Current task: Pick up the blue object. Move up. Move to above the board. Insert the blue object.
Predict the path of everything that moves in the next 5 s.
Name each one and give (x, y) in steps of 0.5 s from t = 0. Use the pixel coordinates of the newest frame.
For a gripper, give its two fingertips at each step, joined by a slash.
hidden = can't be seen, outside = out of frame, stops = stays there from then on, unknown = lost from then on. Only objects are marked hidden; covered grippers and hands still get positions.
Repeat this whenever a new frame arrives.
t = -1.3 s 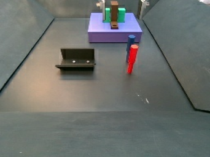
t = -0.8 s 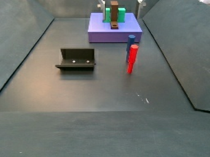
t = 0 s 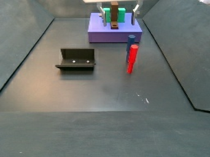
blue peg: (130, 48) (130, 48) (130, 48) (130, 48) (130, 48) (130, 48) (129, 48) (130, 43) (135, 18) (138, 1) hidden
gripper: (105, 24)/(131, 24) (112, 33)/(138, 32) (119, 37)/(144, 36) (119, 43)/(143, 43) (125, 43)/(136, 43) (124, 43)/(135, 43) (123, 43)/(134, 43) (122, 42)/(133, 42) (126, 12)/(139, 12) outside outside

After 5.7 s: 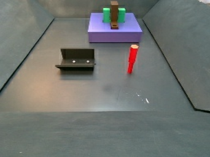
blue peg: hidden hidden hidden hidden hidden (112, 0) (112, 1) (113, 1) (113, 2) (113, 4) (112, 7)
gripper: outside outside outside outside outside outside outside outside outside outside (107, 4)/(114, 4)

